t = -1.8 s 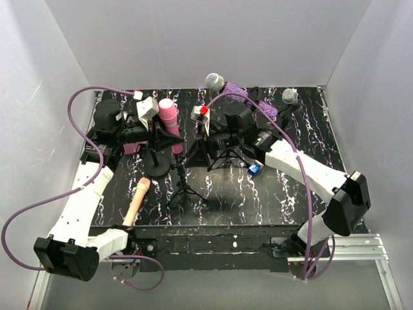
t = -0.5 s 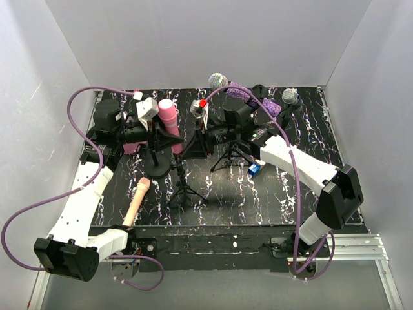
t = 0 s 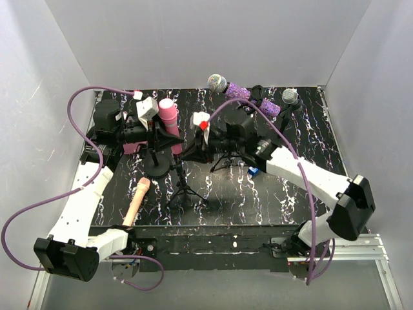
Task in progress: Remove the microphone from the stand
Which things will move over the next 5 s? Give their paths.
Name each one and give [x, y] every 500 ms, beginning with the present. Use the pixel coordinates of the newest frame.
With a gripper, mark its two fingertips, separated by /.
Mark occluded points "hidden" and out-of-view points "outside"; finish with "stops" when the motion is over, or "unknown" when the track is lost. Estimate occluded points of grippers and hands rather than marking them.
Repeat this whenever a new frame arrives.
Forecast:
pink microphone: [171, 124] [171, 122] [171, 120] [172, 119] [173, 115] [162, 104] [130, 107] [109, 185] [117, 193] stops
robot's left gripper: [181, 131]/[183, 139] [182, 131]/[184, 138] [182, 127]/[185, 133] [182, 127]/[185, 133] [183, 126]/[185, 132] [182, 112]/[184, 118] [125, 109]/[134, 113] [106, 184]/[114, 187] [112, 196]/[119, 198] [113, 195]/[125, 198] [108, 187]/[126, 190]
robot's right gripper: [181, 158]/[181, 155] [183, 161]/[183, 159] [187, 169]/[187, 162] [179, 173]/[177, 157] [177, 167]/[177, 162] [178, 165]/[178, 160] [188, 176]/[187, 156] [208, 181]/[211, 157] [216, 181]/[220, 160] [216, 181]/[221, 159] [209, 182]/[213, 162]

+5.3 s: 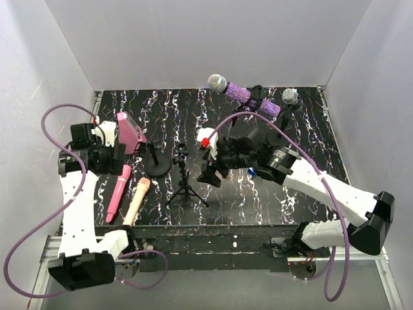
small black tripod stand: [185, 178] [185, 178] [185, 178] [200, 174] [204, 177] [204, 182] stops
robot's left gripper: [98, 166]/[120, 169] [127, 143]/[145, 151] [127, 137]/[147, 147] [139, 145]/[154, 159] [178, 170]/[179, 187] [196, 172]/[196, 188] [200, 176]/[201, 187] [201, 177]/[203, 186] [203, 179]/[204, 183] stops
robot's right gripper: [197, 179]/[202, 160] [177, 179]/[187, 161] [168, 162]/[181, 151] [187, 158]/[194, 144] [201, 183]/[192, 166] [207, 191]/[196, 174] [205, 189]/[195, 172] [205, 189]/[196, 172] [204, 188]/[195, 170] [206, 186]/[197, 168] [207, 184]/[199, 166]

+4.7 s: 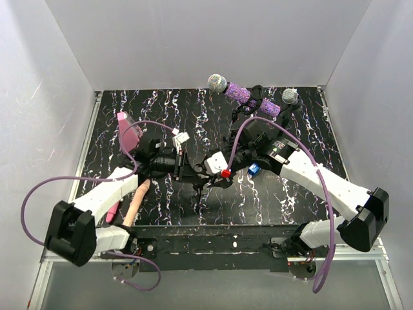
robot's left gripper: [202, 181]/[203, 182] [203, 181]/[205, 178] [188, 167]/[193, 183] [196, 166]/[196, 182] [205, 173]/[204, 183] [203, 176]/[203, 179] [201, 178]/[201, 183] [202, 180]/[203, 184] [200, 181]/[201, 185] [198, 176]/[200, 179] [192, 177]/[197, 192]
robot's right gripper: [206, 185]/[198, 168] [206, 183]/[199, 165] [204, 183]/[197, 165] [204, 183]/[197, 165] [204, 183]/[197, 165] [204, 183]/[198, 165] [202, 182]/[198, 164] [202, 182]/[199, 164] [199, 176]/[199, 155] [196, 171]/[200, 156] [201, 178]/[199, 167]

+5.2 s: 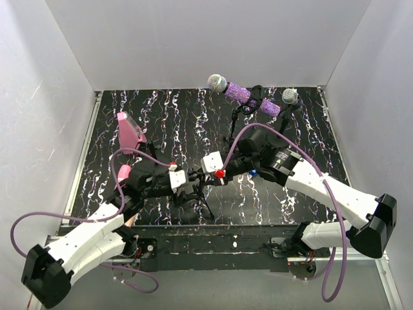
small black tripod stand: [200, 188] [199, 188] [199, 188] [199, 187] [199, 185] [200, 181] [205, 178] [205, 173] [198, 164] [192, 171] [190, 171]
robot's left gripper: [195, 181]/[198, 195] [193, 177]/[197, 190] [193, 182]/[195, 189] [193, 181]/[195, 187] [195, 181]/[197, 184] [197, 178]/[198, 179] [204, 173]/[205, 171] [203, 162]/[208, 148] [187, 137]/[195, 128] [167, 118]/[180, 115] [151, 113]/[167, 113]
robot's right gripper: [200, 183]/[197, 172] [199, 182]/[196, 171] [198, 180]/[195, 169] [197, 179]/[195, 168] [200, 176]/[198, 165] [205, 175]/[204, 164] [207, 171]/[206, 160] [205, 166]/[205, 155] [202, 156]/[203, 146] [191, 163]/[191, 152] [183, 160]/[185, 150]

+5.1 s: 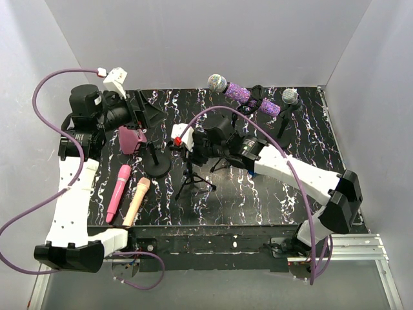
small black tripod stand: [190, 171] [190, 174] [191, 160] [192, 139] [191, 133] [188, 131] [184, 132] stops
purple glitter microphone: [243, 95] [243, 95] [243, 94] [246, 92] [246, 92] [246, 92] [252, 93] [253, 95] [240, 94] [234, 99] [242, 101]
robot's left gripper: [150, 113]/[166, 113] [148, 118]/[164, 119] [147, 119]/[164, 121] [144, 122]/[162, 123] [140, 124]/[159, 125] [139, 124]/[158, 125] [139, 123]/[158, 124] [148, 109]/[164, 114] [154, 110]/[170, 116] [152, 111]/[168, 119] [165, 111]/[177, 123]
robot's right gripper: [183, 159]/[185, 150] [185, 171]/[187, 162] [186, 149]/[190, 141] [182, 127]/[187, 120] [177, 119]/[182, 112] [179, 117]/[184, 111] [177, 124]/[186, 110] [182, 155]/[185, 134] [178, 172]/[177, 153] [179, 190]/[176, 171] [205, 190]/[200, 161]

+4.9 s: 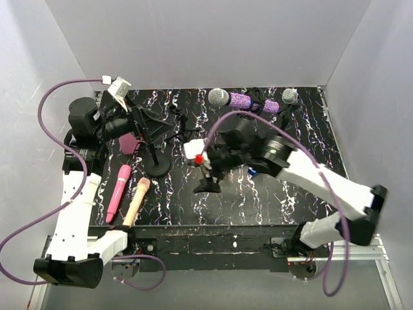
purple glitter microphone: [243, 101] [241, 100] [239, 100] [237, 99] [235, 98] [226, 92] [169, 66] hidden hidden hidden hidden
robot's left gripper: [161, 115]/[173, 125] [193, 102]/[201, 119] [214, 105]/[223, 120] [224, 91]/[232, 105] [227, 90]/[232, 99] [216, 85]/[222, 94] [173, 48]/[186, 62] [108, 81]/[124, 94] [86, 157]/[99, 166] [89, 178]/[102, 182] [98, 167]/[110, 171]
robot's right gripper: [192, 191]/[187, 167] [237, 155]/[243, 121] [227, 123]/[237, 96] [233, 111]/[244, 85] [234, 111]/[244, 88] [234, 107]/[244, 86] [237, 105]/[247, 84] [236, 113]/[245, 90] stops

